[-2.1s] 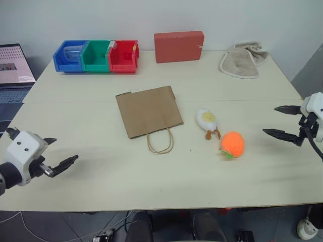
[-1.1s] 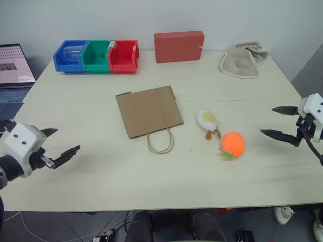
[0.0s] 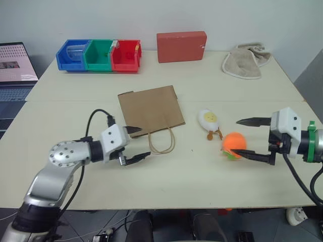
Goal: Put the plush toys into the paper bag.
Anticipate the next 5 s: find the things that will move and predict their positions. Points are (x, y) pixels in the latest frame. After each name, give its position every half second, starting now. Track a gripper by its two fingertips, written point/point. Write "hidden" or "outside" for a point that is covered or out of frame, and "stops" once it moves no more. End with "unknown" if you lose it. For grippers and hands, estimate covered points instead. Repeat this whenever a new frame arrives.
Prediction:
brown paper bag: (152, 112) (153, 112) (154, 111) (154, 111) (154, 111) (154, 111) (154, 112) (155, 113) (156, 112) (155, 110) (151, 103)
left gripper: (142, 129)/(151, 153) (155, 136)/(160, 152) (164, 145)/(166, 151) (159, 143)/(160, 150) (159, 139)/(161, 156) (163, 145)/(165, 154) (166, 144)/(166, 147) (167, 130)/(167, 132) (168, 114)/(168, 117) (157, 90)/(157, 93) (149, 46)/(150, 49)
right gripper: (236, 123)/(230, 149) (229, 130)/(223, 157) (227, 134)/(221, 161) (227, 134)/(221, 161) (226, 132)/(220, 160) (226, 132)/(220, 159) (222, 129)/(215, 155) (200, 126)/(196, 142) (170, 124)/(169, 125) (158, 117)/(157, 119) (157, 115)/(156, 117)

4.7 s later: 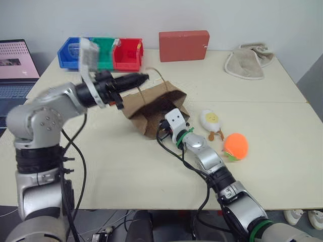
brown paper bag: (155, 109) (148, 99) (152, 103) (155, 105) (155, 107) (155, 107) (156, 108) (156, 109) (157, 109) (158, 109) (159, 109)
white egg plush toy: (211, 124) (209, 123) (209, 123) (209, 123) (209, 123) (211, 121) (194, 119) (172, 116) (158, 115) (160, 116) (162, 116)
left gripper: (148, 75)/(149, 78) (150, 27)/(151, 30) (160, 67)/(161, 70) (166, 84)/(167, 87) (167, 86)/(167, 89) (165, 85)/(165, 88) (165, 86)/(166, 89) (167, 86)/(168, 89) (169, 85)/(170, 88) stops
right gripper: (157, 116)/(155, 118) (157, 114)/(156, 116) (154, 116)/(153, 118) (188, 117)/(184, 132) (210, 119)/(203, 130) (212, 120)/(209, 124) (194, 116)/(191, 120) (172, 110)/(168, 116) (168, 102)/(161, 116) (211, 120)/(203, 143) (235, 138)/(230, 152)

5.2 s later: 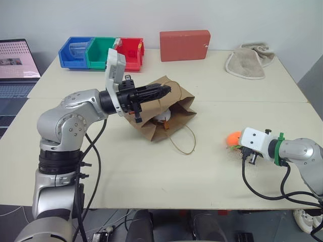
brown paper bag: (160, 109) (157, 108) (159, 108) (159, 109) (160, 110) (159, 109) (157, 109) (169, 103) (177, 108) stops
white egg plush toy: (163, 116) (159, 114) (161, 115) (162, 115) (165, 116) (164, 116) (160, 115) (170, 110) hidden hidden hidden
orange fruit plush toy: (237, 141) (206, 122) (172, 104) (176, 108) (180, 110) (179, 110) (177, 110) (182, 95) (183, 102) (184, 102) (186, 103)
left gripper: (170, 87)/(171, 90) (164, 79)/(165, 82) (167, 78)/(168, 81) (171, 76)/(171, 79) (174, 74)/(174, 77) (172, 73)/(172, 76) (170, 72)/(171, 75) (168, 55)/(169, 58) (175, 62)/(176, 65) (149, 64)/(160, 80) (142, 95)/(151, 111)
right gripper: (236, 141)/(233, 147) (210, 119)/(208, 126) (172, 103)/(170, 108) (177, 99)/(170, 119) (176, 98)/(173, 122) (185, 116)/(180, 131) (188, 133)/(186, 136) (200, 101)/(199, 103) (198, 94)/(198, 96) (227, 75)/(212, 82) (227, 95)/(219, 118)

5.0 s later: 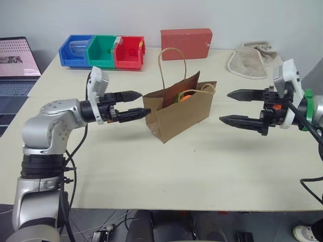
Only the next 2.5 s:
brown paper bag: (179, 108) (179, 108) (180, 108) (184, 110) (192, 115) (200, 128)
left gripper: (142, 95)/(151, 111) (146, 99)/(157, 116) (156, 101)/(168, 118) (162, 106)/(170, 115) (168, 111)/(170, 113) (176, 118)/(178, 121)
right gripper: (227, 95)/(219, 118) (215, 106)/(210, 133) (210, 109)/(206, 138) (213, 111)/(207, 139) (227, 113)/(218, 140) (249, 121)/(236, 148)

